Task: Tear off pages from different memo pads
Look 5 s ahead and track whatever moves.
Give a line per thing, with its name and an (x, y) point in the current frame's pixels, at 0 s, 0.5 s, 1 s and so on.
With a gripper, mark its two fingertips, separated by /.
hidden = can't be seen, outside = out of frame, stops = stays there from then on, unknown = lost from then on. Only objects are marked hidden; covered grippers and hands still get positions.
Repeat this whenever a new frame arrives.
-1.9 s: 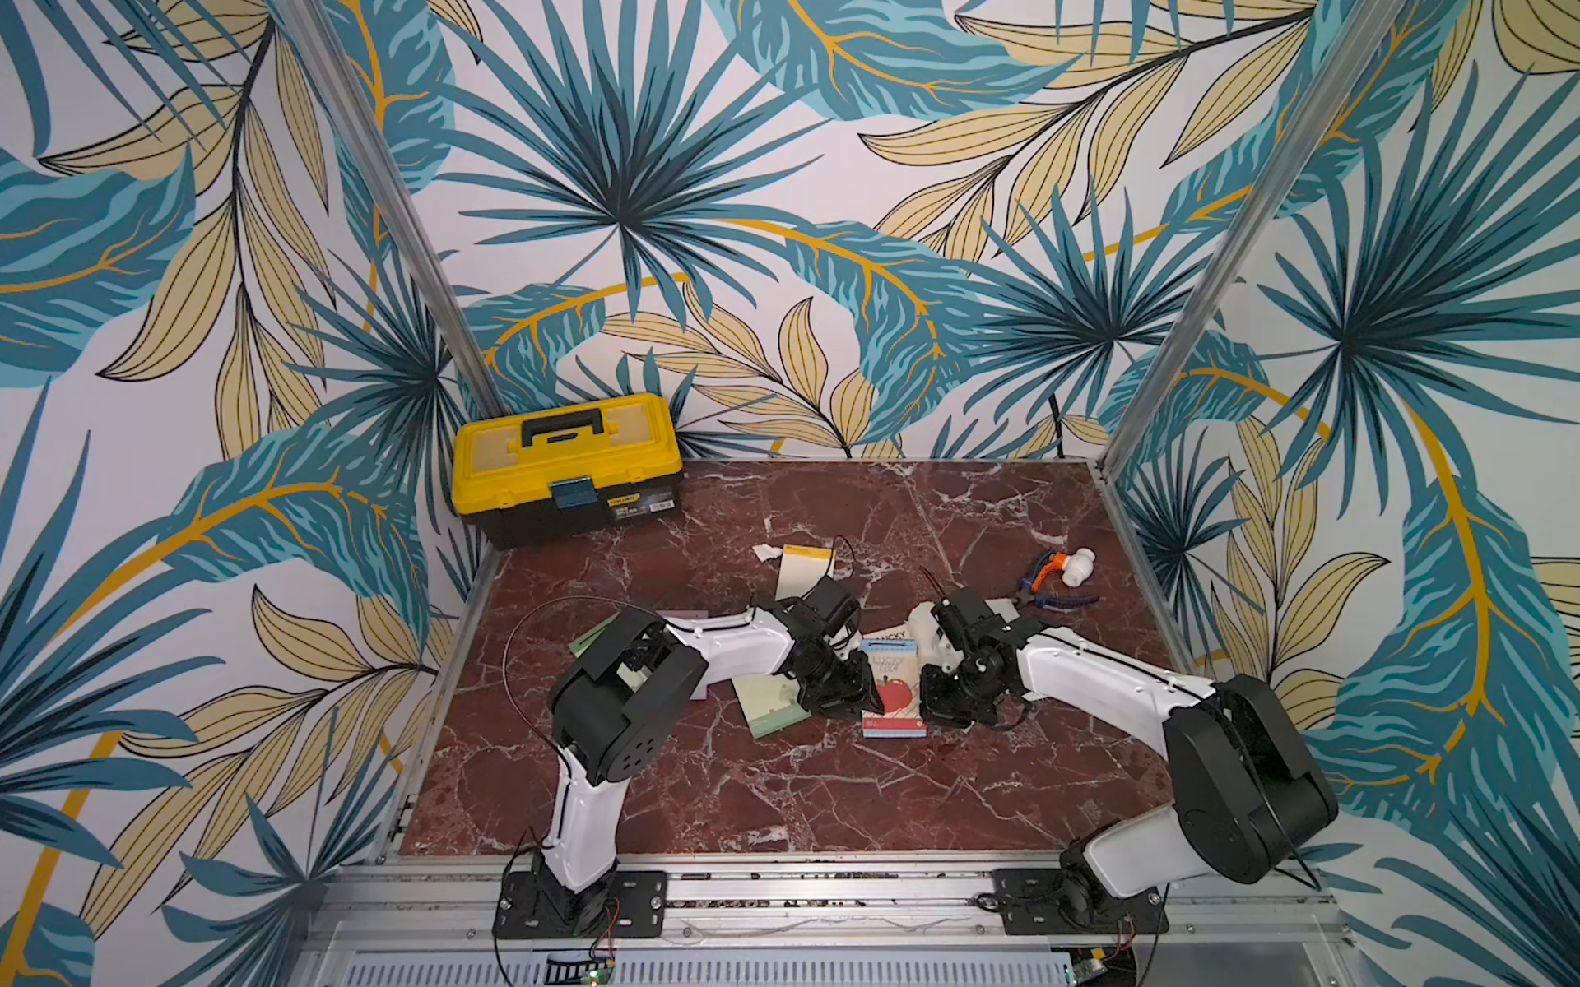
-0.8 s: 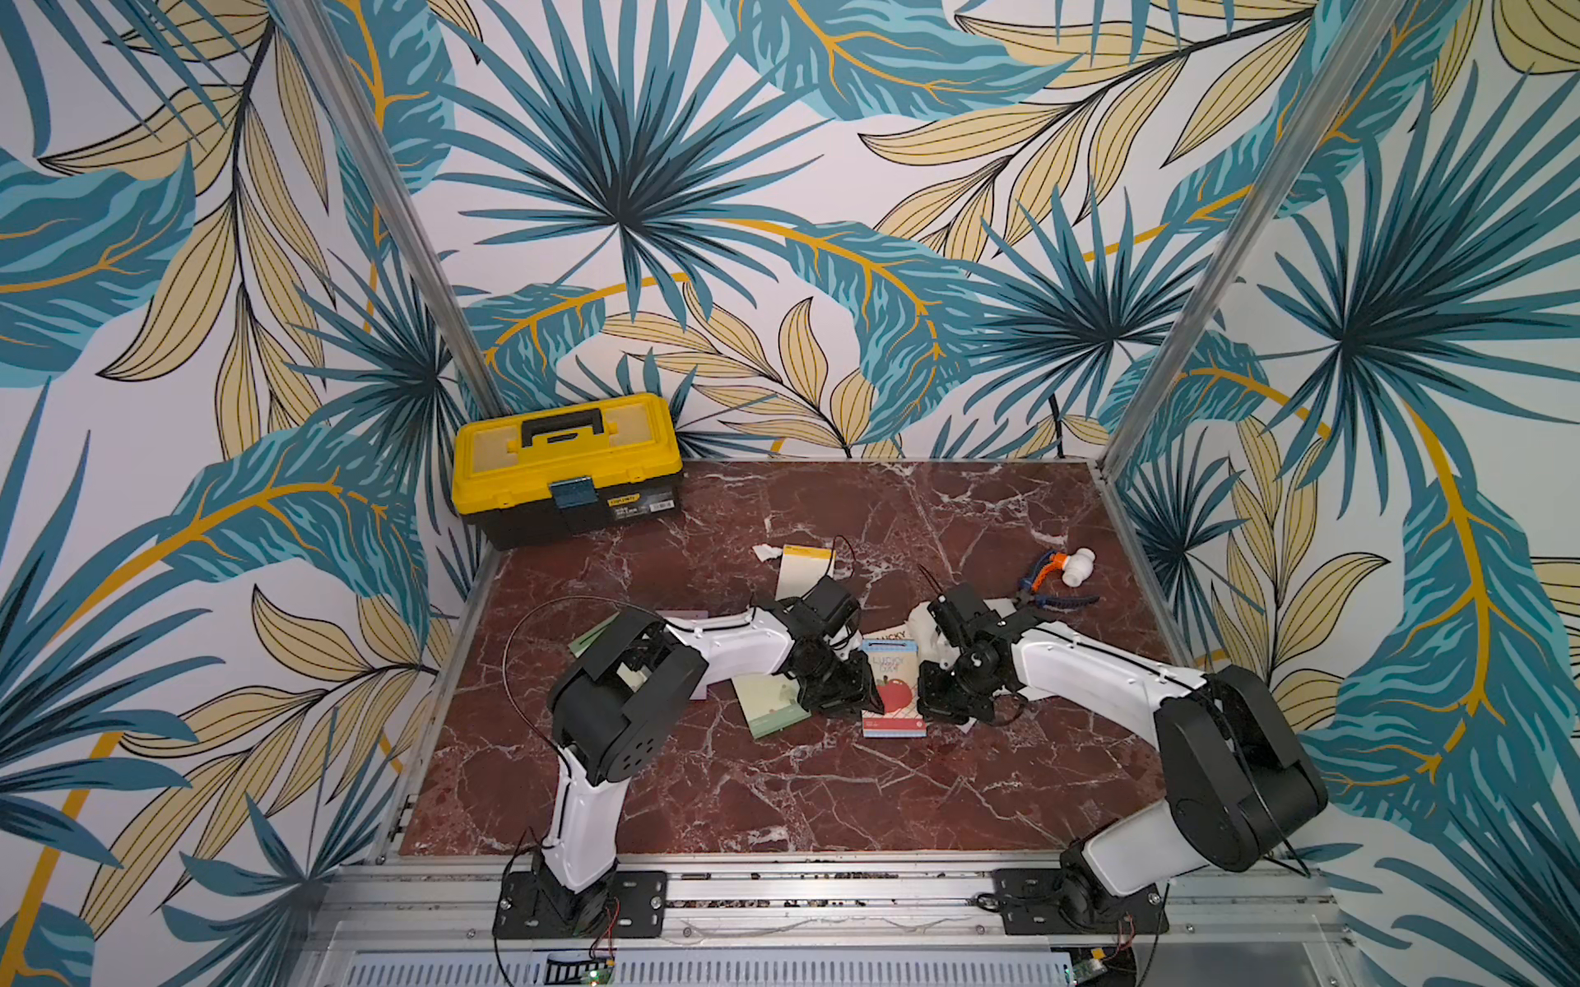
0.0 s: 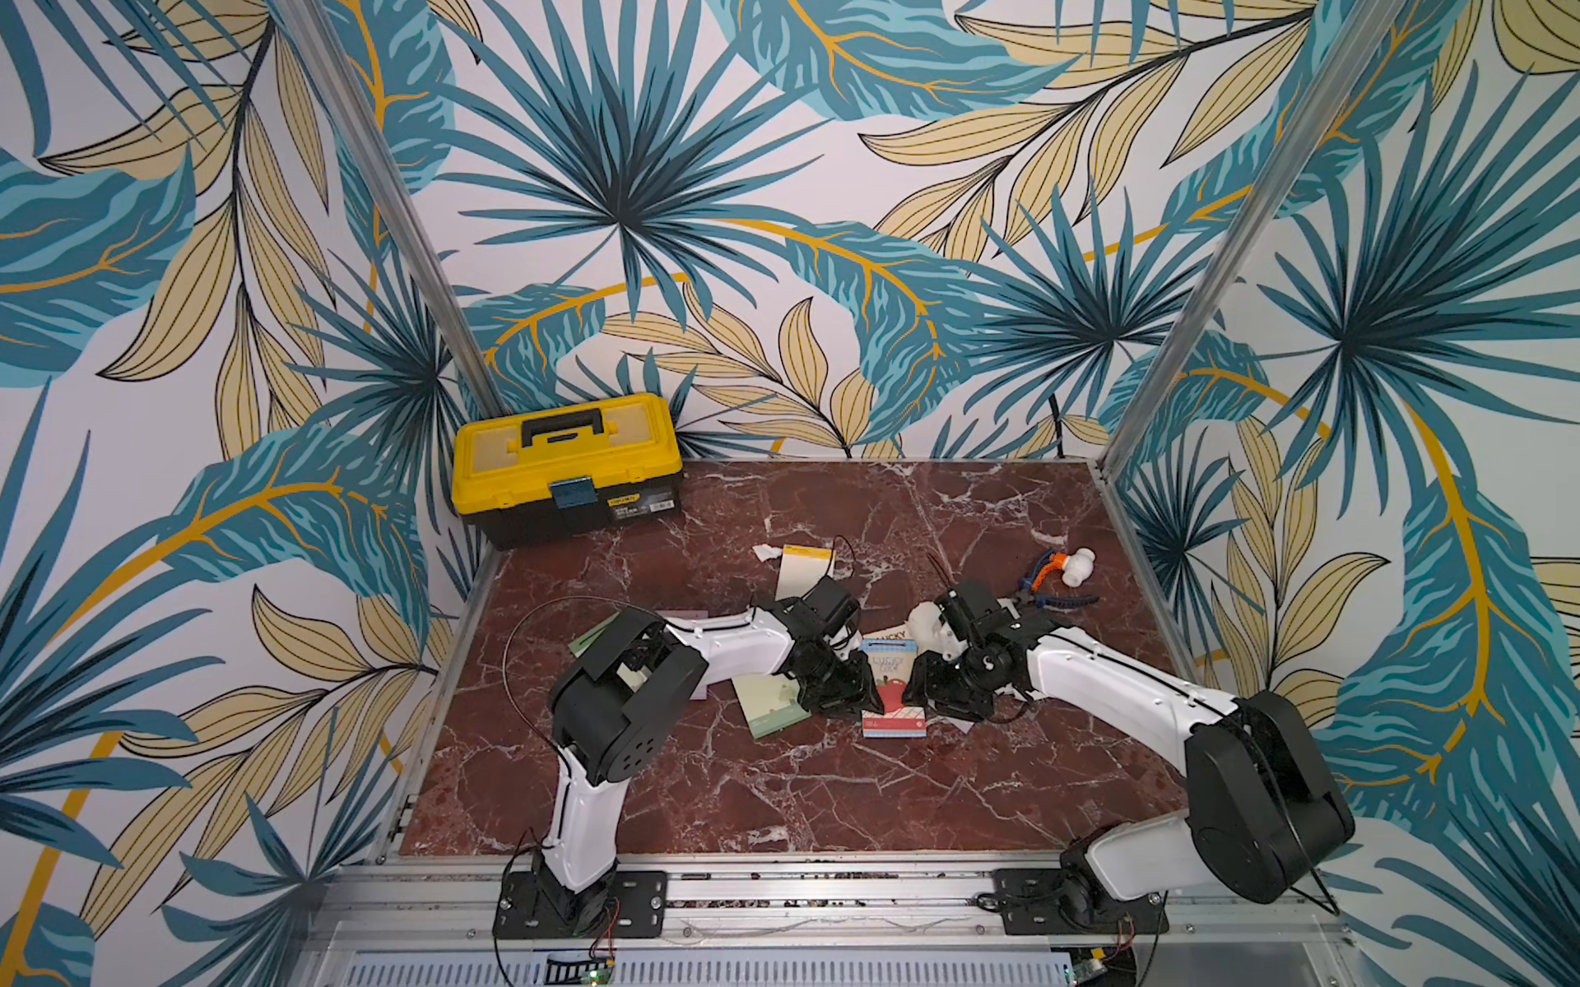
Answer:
right gripper: (906, 703)/(916, 674) (891, 696)/(904, 681) (889, 693)/(899, 681) (887, 691)/(897, 679) (886, 688)/(896, 676) (884, 683)/(891, 674) stops

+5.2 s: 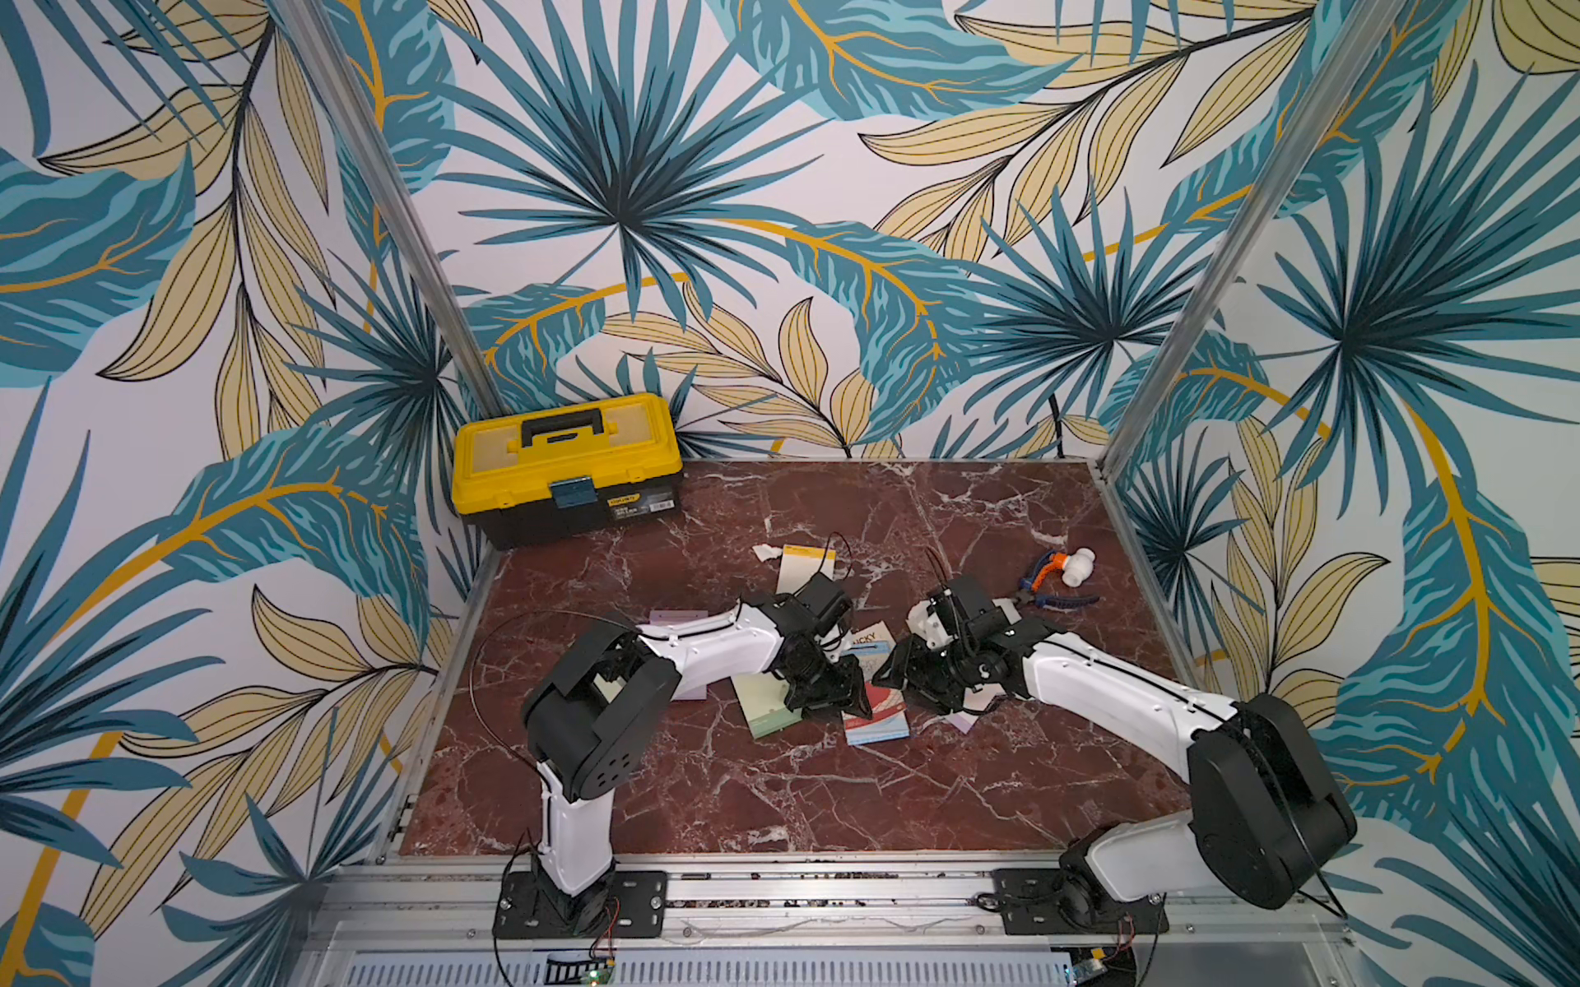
page with red apple print: (872, 691) (857, 686) (853, 684) (851, 683) (849, 683) (847, 681) (847, 679) stops
left gripper: (864, 718)/(872, 713) (854, 718)/(862, 713) (854, 716)/(862, 711) (851, 714)/(858, 709) (848, 712)/(856, 707) (851, 708)/(861, 703) (844, 703)/(854, 698) (840, 710)/(850, 705) (832, 708)/(842, 701) stops
right gripper: (872, 681)/(879, 671) (859, 669)/(866, 659) (859, 667)/(866, 659) (858, 666)/(865, 659) (857, 667)/(865, 659) (859, 669)/(866, 659) (857, 666)/(864, 656) (864, 678)/(859, 654) stops

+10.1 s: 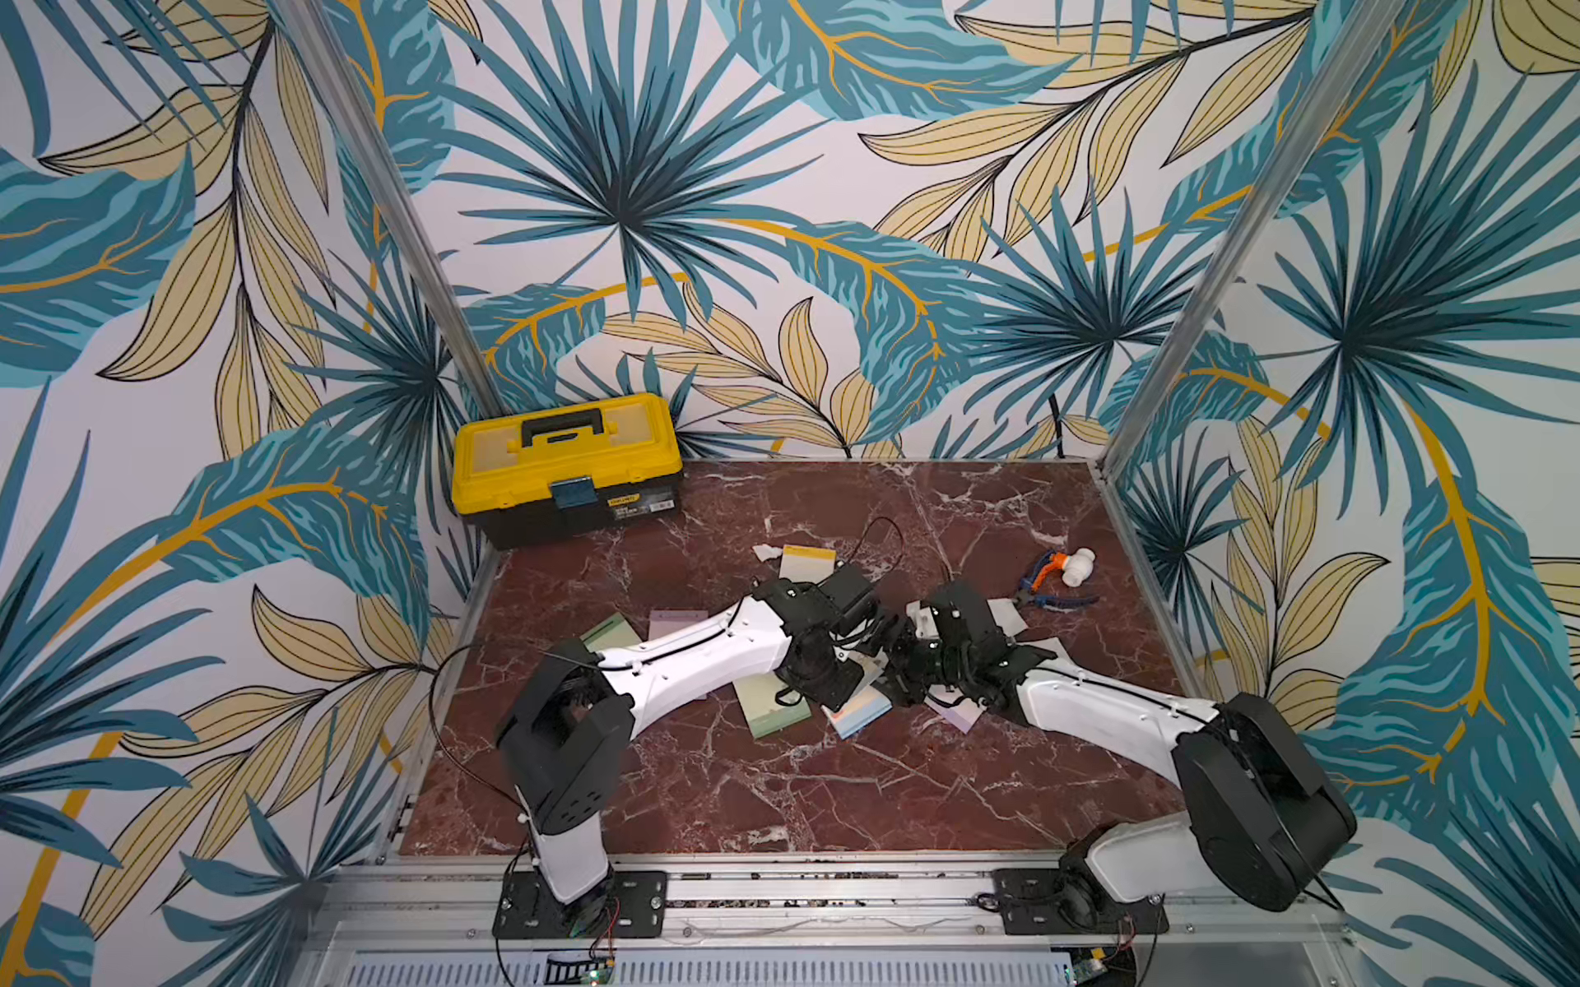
blue-edged memo pad: (837, 683) (837, 683) (837, 683) (838, 684) (841, 684) (833, 659) (838, 633) (832, 596) (836, 584) (838, 594) (812, 600)
page with red apple print: (839, 666) (839, 666) (839, 666) (838, 661) (825, 646) (823, 636) (830, 608) (828, 568) (838, 546) (855, 534) (865, 544)
left gripper: (832, 711)/(842, 703) (832, 711)/(842, 703) (832, 711)/(842, 703) (827, 702)/(836, 692) (795, 654)/(801, 623) (784, 695)/(808, 664) (778, 692)/(804, 654) (799, 654)/(827, 614) (808, 626)/(840, 588) (817, 617)/(839, 596) (797, 612)/(812, 600)
right gripper: (876, 683)/(862, 646) (891, 688)/(870, 651) (877, 676)/(860, 653) (860, 667)/(861, 658) (834, 625)/(838, 615) (832, 610)/(837, 601) (836, 580)/(841, 572) (838, 538)/(843, 531) (857, 523)/(862, 515) (886, 524)/(891, 516) (896, 538)/(901, 530)

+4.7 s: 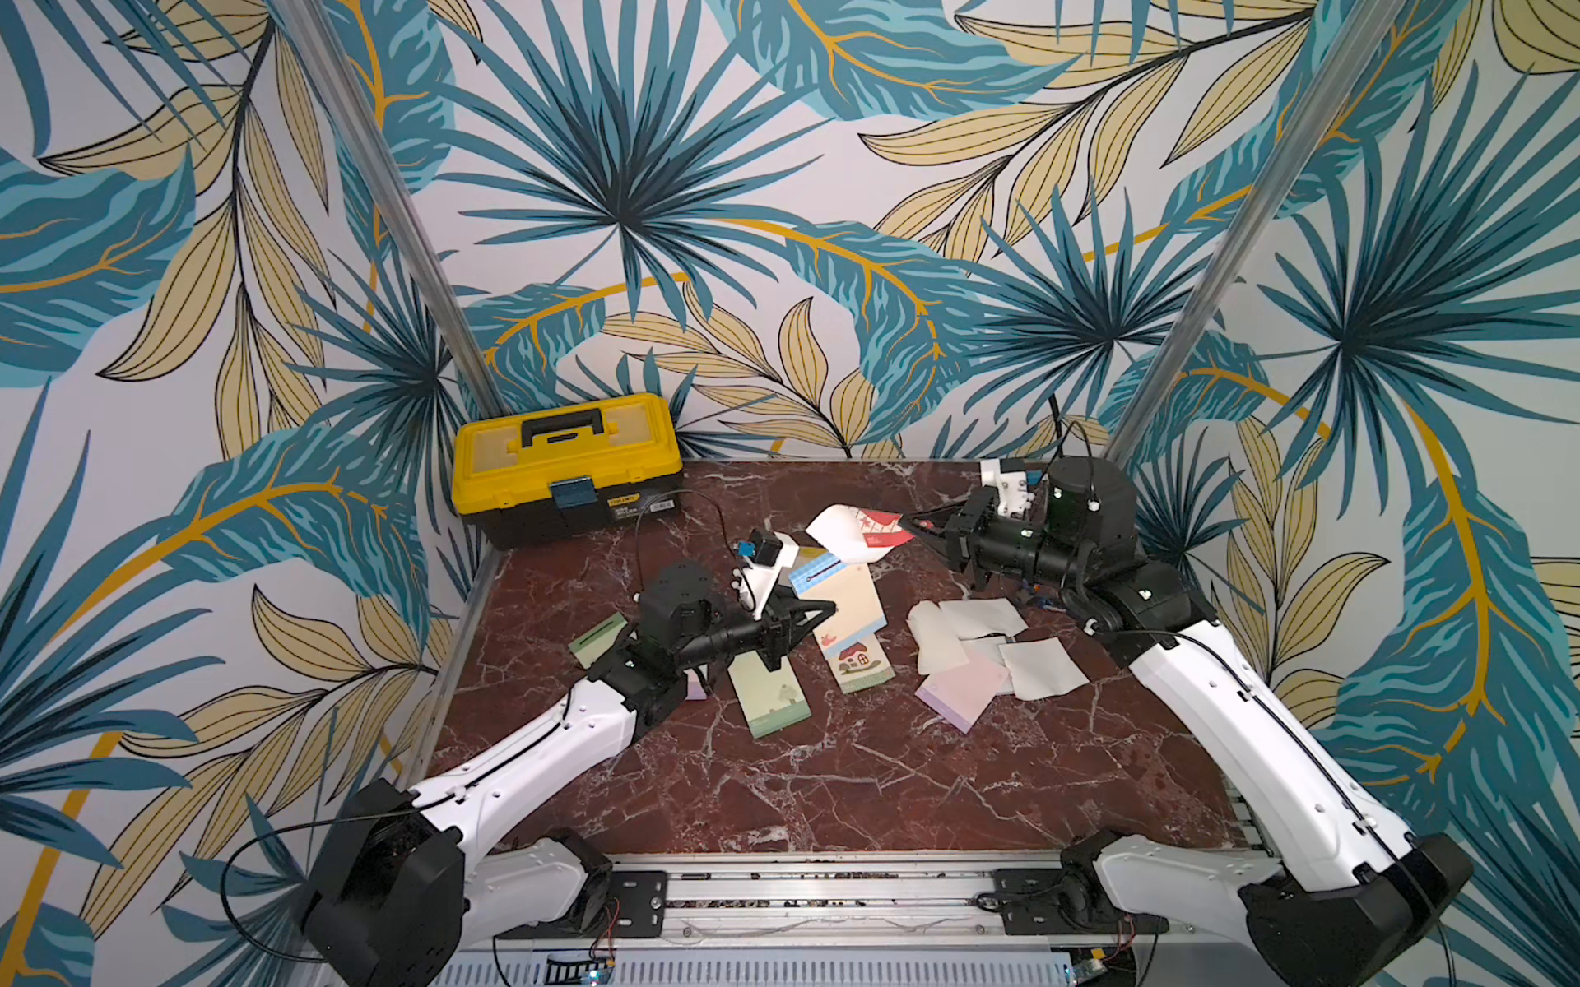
blue-edged memo pad: (837, 602) (795, 598) (754, 595) (711, 605) stops
page with red apple print: (862, 531) (867, 554) (873, 577) (881, 597) stops
pink loose page: (965, 686) (965, 686) (965, 686) (965, 686) (965, 686) (965, 686) (986, 686) (1005, 686) stops
white loose page: (1042, 669) (1042, 669) (1042, 669) (1042, 669) (1042, 669) (1040, 669) (1059, 671) (1076, 674) stops
left gripper: (822, 617)/(837, 605) (780, 609)/(795, 597) (739, 600)/(754, 590) (696, 607)/(711, 597) (667, 609)/(681, 595) (739, 615)/(753, 601) (773, 619)/(786, 605) (794, 624)/(804, 609) (830, 632)/(840, 617) (857, 637)/(867, 620) (859, 637)/(869, 619)
right gripper: (899, 526)/(904, 518) (895, 546)/(900, 539) (891, 566)/(896, 559) (891, 580)/(899, 568) (955, 629)/(965, 605) (975, 662)/(981, 634) (1012, 669)/(1017, 642) (1040, 664)/(1047, 638) (1015, 655)/(1031, 620) (990, 646)/(1017, 607) (990, 634)/(1020, 602)

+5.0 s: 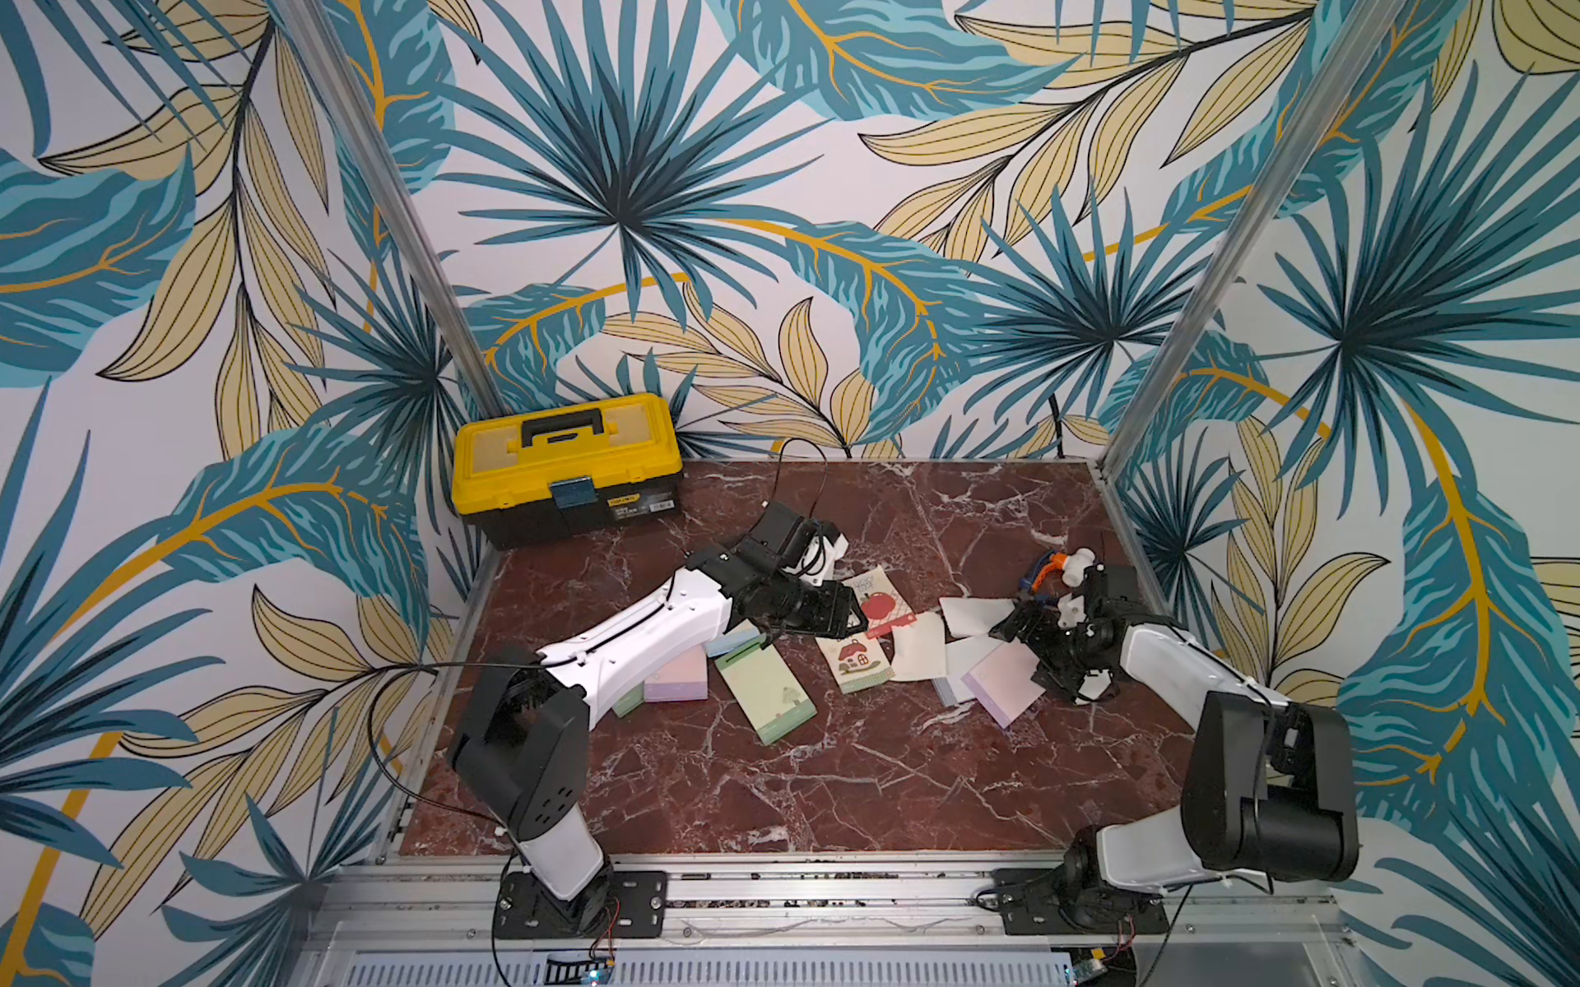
pink loose page: (1007, 681) (1054, 706) stops
left gripper: (859, 637)/(869, 619) (854, 642)/(864, 627) (723, 617)/(741, 568) (654, 627)/(654, 568) (649, 617)/(654, 555) (647, 637)/(652, 577) (626, 626)/(652, 606) (607, 614)/(652, 610) (568, 592)/(652, 592) (559, 591)/(643, 589) (553, 590)/(637, 587)
right gripper: (990, 634)/(1020, 602) (1032, 661)/(1057, 632) (1047, 651)/(1054, 612) (1039, 646)/(1047, 607) (1034, 644)/(1044, 607) (1027, 649)/(1027, 602) (1015, 638)/(1027, 591) (1001, 631)/(1018, 585) (995, 627)/(1007, 585) stops

